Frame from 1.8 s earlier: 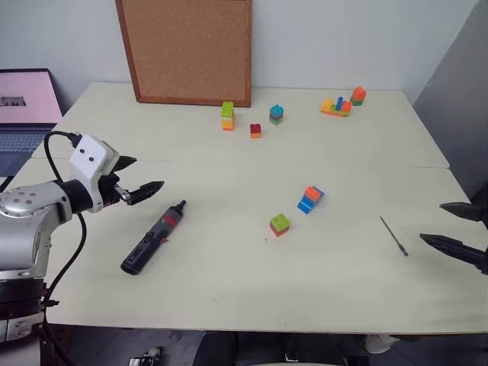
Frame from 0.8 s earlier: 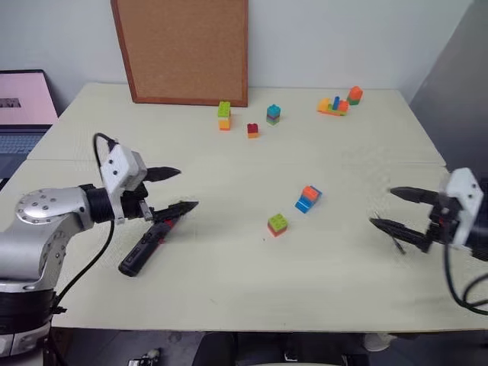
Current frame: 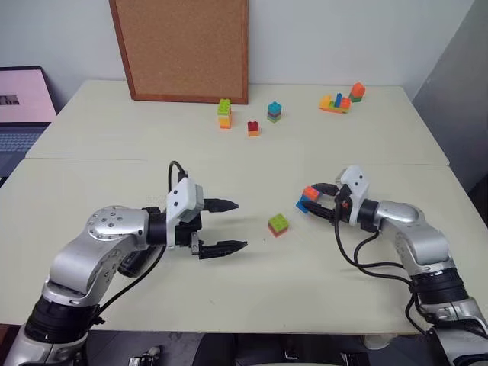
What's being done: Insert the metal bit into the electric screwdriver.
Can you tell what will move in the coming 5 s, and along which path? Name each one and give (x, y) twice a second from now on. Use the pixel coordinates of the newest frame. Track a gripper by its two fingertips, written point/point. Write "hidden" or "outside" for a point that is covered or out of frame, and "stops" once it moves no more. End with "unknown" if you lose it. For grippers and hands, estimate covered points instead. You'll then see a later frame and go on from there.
blue and orange toy block: (310, 199) (310, 199) (421, 190) (433, 207) hidden hidden hidden (433, 208) (425, 204) stops
green and red toy block: (279, 225) (279, 225) (279, 225) (274, 223) (268, 223) (285, 218) (303, 213) (342, 210) (422, 235) (424, 236) hidden
black electric screwdriver: (151, 240) (151, 240) hidden hidden (140, 245) (142, 244) (145, 243) (146, 242) (140, 245) stops
thin metal bit: hidden hidden (393, 235) (387, 230) (380, 226) (382, 228) (385, 229) hidden (380, 227) stops
left gripper: (239, 206)/(248, 243) (245, 205)/(254, 242) (271, 204)/(278, 246) (278, 204)/(283, 247) (215, 211)/(222, 247) (228, 213)/(234, 251) (240, 215)/(246, 255) (265, 213)/(271, 257) (281, 219)/(287, 263) (275, 208)/(284, 249) (219, 196)/(236, 225)
right gripper: (311, 185)/(300, 201) (309, 187)/(303, 196) (426, 178)/(419, 185) (435, 194)/(429, 199) (360, 181)/(341, 207) (346, 188)/(329, 209) (333, 195)/(317, 211) (346, 201)/(331, 212) (427, 230)/(412, 236) (429, 231)/(409, 234) (366, 210)/(351, 236)

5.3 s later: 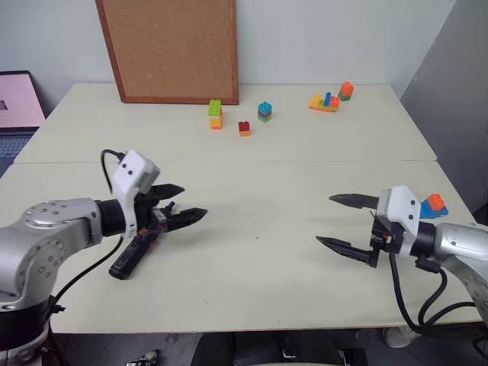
black electric screwdriver: (142, 242) (140, 243) (139, 243) (139, 243) (140, 242) (141, 242) (186, 207) (250, 183) (262, 181) (250, 188) (236, 192)
left gripper: (185, 189)/(207, 210) (156, 201)/(182, 218) (152, 214)/(180, 226) (154, 213)/(180, 225) (155, 212)/(177, 222) (156, 211)/(175, 219) (197, 178)/(217, 186) (258, 154)/(276, 163) (268, 152)/(286, 161) (251, 160)/(268, 170) (230, 167)/(246, 177)
right gripper: (329, 197)/(316, 237) (304, 202)/(298, 244) (294, 208)/(293, 254) (293, 208)/(293, 253) (292, 208)/(293, 254) (291, 209)/(293, 255) (303, 196)/(300, 239) (328, 188)/(319, 230) (326, 187)/(316, 229) (322, 186)/(312, 228) (320, 185)/(311, 227)

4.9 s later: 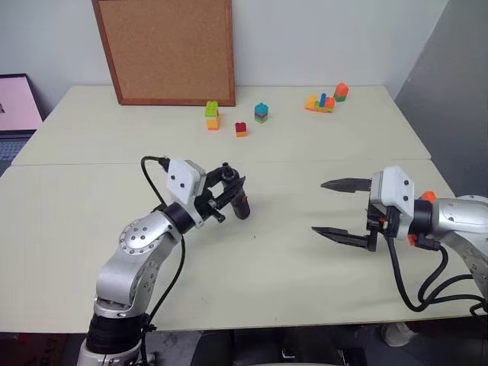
blue and orange toy block: (424, 204) (424, 204) (424, 204) (424, 204) (424, 204) (424, 204) (436, 210) (435, 209) (435, 209) (432, 208) (430, 207)
green and red toy block: (422, 235) (422, 235) (422, 235) (422, 235) (422, 235) (422, 235) (433, 242) (433, 242) (433, 242) (431, 240) (428, 239)
black electric screwdriver: (236, 192) (239, 193) (239, 193) (239, 191) (239, 191) (239, 191) (258, 171) (279, 172) (282, 183) stops
thin metal bit: hidden hidden (380, 227) (380, 227) (380, 227) (380, 227) (389, 231) (389, 231) (389, 231) (382, 227) (374, 223)
left gripper: (230, 167)/(246, 177) (233, 169)/(250, 179) (236, 169)/(252, 180) (237, 169)/(254, 180) (237, 169)/(253, 181) (237, 169)/(254, 181) (258, 145)/(274, 159) (280, 146)/(297, 160) (283, 159)/(298, 172) stops
right gripper: (320, 185)/(311, 227) (320, 184)/(311, 225) (321, 183)/(312, 224) (321, 182)/(312, 223) (322, 186)/(313, 227) (322, 188)/(313, 229) (348, 186)/(334, 223) (403, 194)/(376, 213) (397, 220)/(373, 232) (386, 218)/(370, 225) (374, 215)/(367, 219)

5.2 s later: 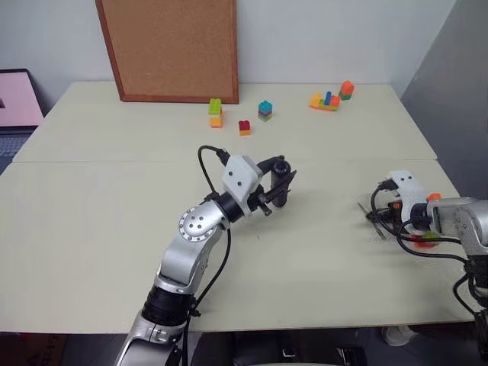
black electric screwdriver: (281, 182) (278, 184) (277, 189) (277, 195) (278, 197) (277, 196) (274, 195) stops
thin metal bit: (371, 221) (353, 176) (338, 140) (323, 117) (296, 117) (279, 124) (278, 134) (277, 139) stops
left gripper: (281, 158)/(297, 171) (280, 157)/(295, 171) (280, 163)/(294, 178) (281, 170)/(294, 185) (283, 172)/(296, 188) (282, 172)/(295, 187) (279, 171)/(292, 186) stops
right gripper: (370, 214)/(366, 217) (352, 170)/(350, 173) (338, 134)/(335, 138) (322, 110)/(319, 113) (295, 110)/(292, 114) (278, 117)/(275, 121) (277, 128)/(274, 131) (276, 132)/(273, 136) (277, 132)/(274, 135) (275, 134)/(272, 137) (280, 134)/(277, 138)

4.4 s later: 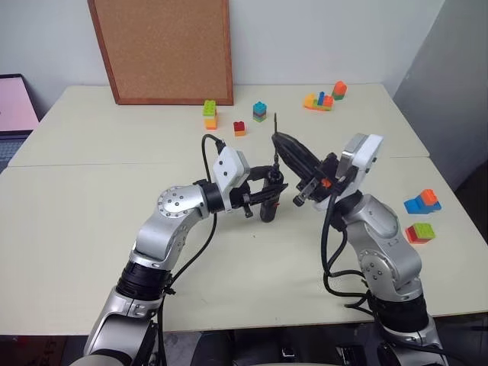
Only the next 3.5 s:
blue and orange toy block: (422, 203) (422, 203) (422, 203) (422, 203) (422, 203) (430, 206) hidden (438, 209)
green and red toy block: (421, 233) (421, 233) (421, 233) (421, 233) hidden (430, 238) (438, 245) (432, 242)
black electric screwdriver: (271, 194) (271, 194) (271, 194) (271, 194) (271, 194) (226, 160) (222, 177) (219, 175)
thin metal bit: (276, 141) (280, 141) (282, 141) (280, 146) (281, 146) (267, 149) (277, 200) (274, 197)
left gripper: (276, 169)/(289, 185) (276, 170)/(289, 185) (275, 170)/(288, 185) (275, 171)/(288, 186) (275, 170)/(288, 185) (244, 150)/(250, 166) (246, 181)/(244, 197) (245, 172)/(246, 201)
right gripper: (274, 133)/(271, 137) (279, 134)/(276, 138) (281, 139)/(278, 142) (278, 156)/(274, 161) (305, 143)/(289, 157) (348, 146)/(328, 173) (334, 183)/(323, 217) (329, 183)/(319, 217)

